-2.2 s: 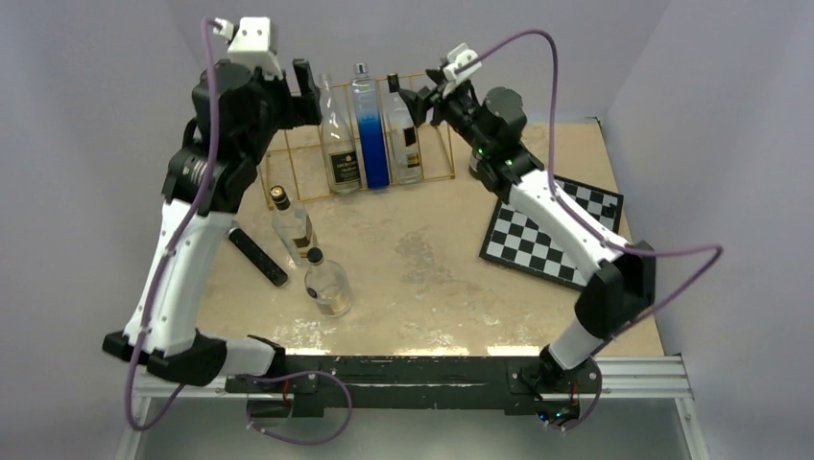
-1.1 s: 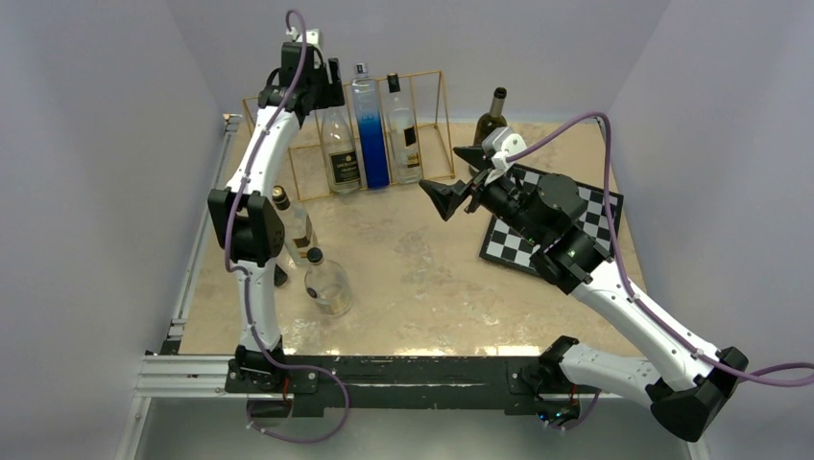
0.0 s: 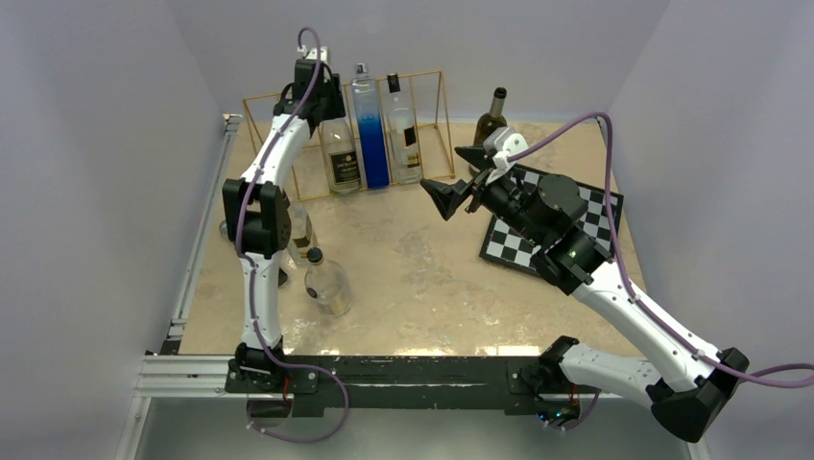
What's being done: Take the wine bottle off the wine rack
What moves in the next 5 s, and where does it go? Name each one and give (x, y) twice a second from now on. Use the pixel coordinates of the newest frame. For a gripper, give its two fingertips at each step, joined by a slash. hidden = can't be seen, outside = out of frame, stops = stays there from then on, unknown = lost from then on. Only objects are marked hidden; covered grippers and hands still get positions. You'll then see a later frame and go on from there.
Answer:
clear wine bottle with black label: (338, 144) (339, 148) (343, 155) (365, 169) (414, 191) (470, 177) (479, 172) stops
robot's left gripper: (326, 110)/(342, 109) (326, 111)/(342, 111) (333, 116)/(346, 118) (349, 129)/(362, 133) (413, 150)/(425, 156) (475, 140)/(486, 147) (483, 131)/(497, 140) (475, 98)/(503, 114) (379, 81)/(420, 85) (349, 105)/(386, 106) (352, 105)/(386, 104)
robot's right gripper: (423, 179)/(455, 148) (424, 178)/(457, 148) (436, 176)/(472, 146) (446, 177)/(483, 148) (483, 183)/(525, 156) (520, 195)/(565, 170) (521, 193)/(566, 170) (516, 190)/(563, 168) (515, 191)/(562, 170) (510, 191)/(556, 170) (505, 190)/(549, 167)

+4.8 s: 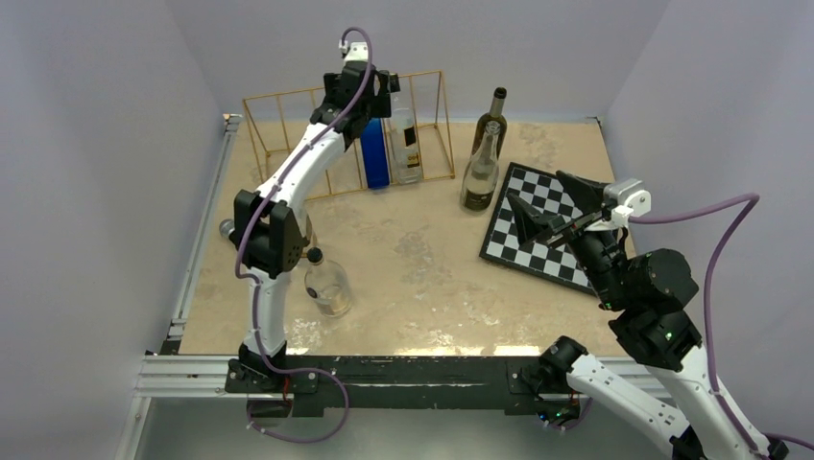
blue square bottle: (370, 131) (370, 131) (370, 132) (372, 138) (380, 152) (411, 180) (445, 223) (469, 252) (495, 267) (498, 271) (495, 277)
robot's left gripper: (344, 104)/(380, 103) (354, 113)/(385, 112) (358, 114)/(382, 112) (356, 117)/(379, 116) (365, 133)/(390, 137) (389, 151)/(412, 160) (436, 204)/(454, 220) (477, 236)/(490, 258) (496, 246)/(508, 268) (498, 248)/(510, 272) (503, 228)/(518, 262)
robot's right gripper: (509, 191)/(554, 170) (503, 190)/(548, 167) (500, 189)/(545, 165) (498, 190)/(541, 164) (496, 190)/(541, 164) (500, 192)/(545, 166) (521, 196)/(568, 172) (553, 195)/(603, 177) (549, 196)/(599, 177) stops

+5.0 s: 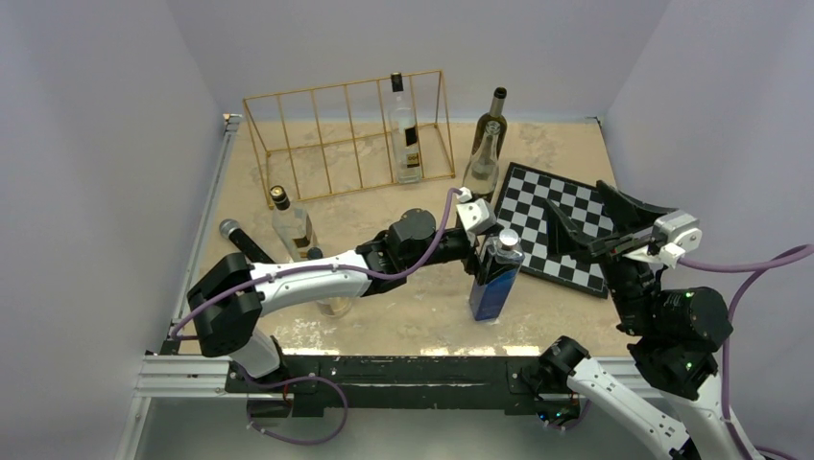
robot's left gripper: (503, 228)/(518, 262) (502, 223)/(518, 261) (482, 200)/(505, 239) (430, 134)/(468, 153) (389, 99)/(423, 98) (391, 114)/(422, 113) (390, 125)/(420, 125) (387, 140)/(417, 141) (391, 142)/(417, 142) (392, 143)/(416, 143) (388, 147)/(413, 148)
robot's right gripper: (545, 197)/(595, 178) (544, 197)/(594, 178) (541, 199)/(591, 179) (528, 188)/(574, 175) (536, 198)/(580, 185) (527, 200)/(571, 185) (525, 200)/(569, 184) (523, 199)/(567, 182) stops

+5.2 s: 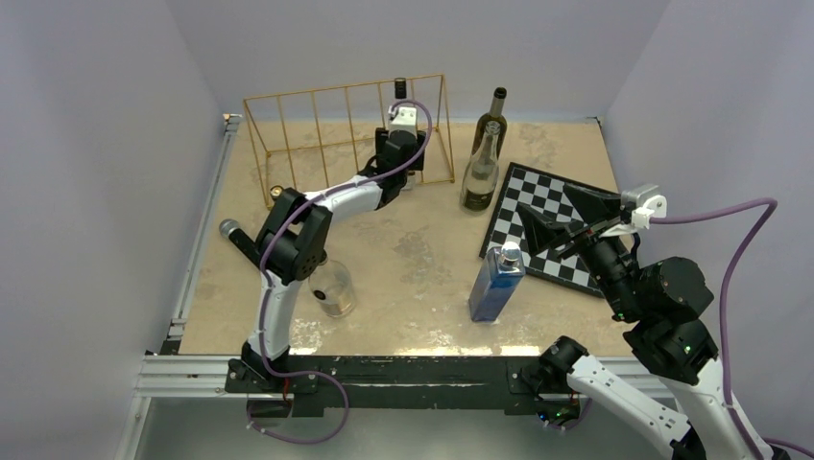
slim clear bottle with black cap: (403, 139) (408, 136) (410, 141) (413, 157) (418, 168) (424, 168) (430, 163) (434, 158) (439, 157) (440, 163) (460, 187)
robot's left gripper: (390, 147)/(415, 150) (397, 145)/(421, 151) (398, 148)/(423, 155) (398, 168)/(424, 179) (406, 181)/(431, 194) (411, 173)/(436, 188) (415, 169)/(440, 183) (419, 163)/(444, 176) (413, 159)/(446, 174) (413, 162)/(446, 178) (414, 150)/(444, 171)
robot's right gripper: (519, 201)/(562, 183) (517, 200)/(561, 182) (509, 196)/(553, 177) (475, 158)/(516, 143) (418, 151)/(450, 140) (423, 121)/(454, 115) (435, 120)/(441, 119) (436, 116)/(446, 113) (442, 117)/(452, 113) (442, 126)/(452, 122) (457, 143)/(467, 139)

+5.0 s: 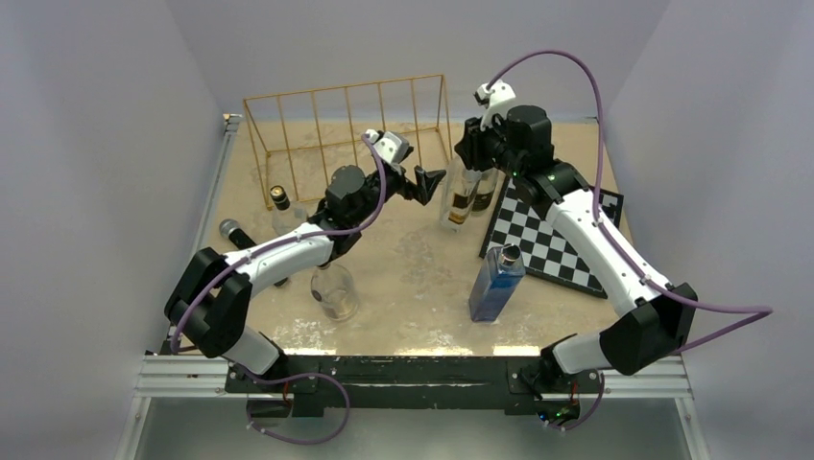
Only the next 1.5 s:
slim clear bottle with black cap: (462, 189) (461, 208) stops
robot's left gripper: (414, 149)/(444, 171) (404, 132)/(438, 146) (389, 127)/(427, 139) (344, 123)/(386, 138)
robot's right gripper: (458, 146)/(468, 142) (457, 178)/(466, 173) (452, 161)/(473, 148) (476, 150)/(514, 141)

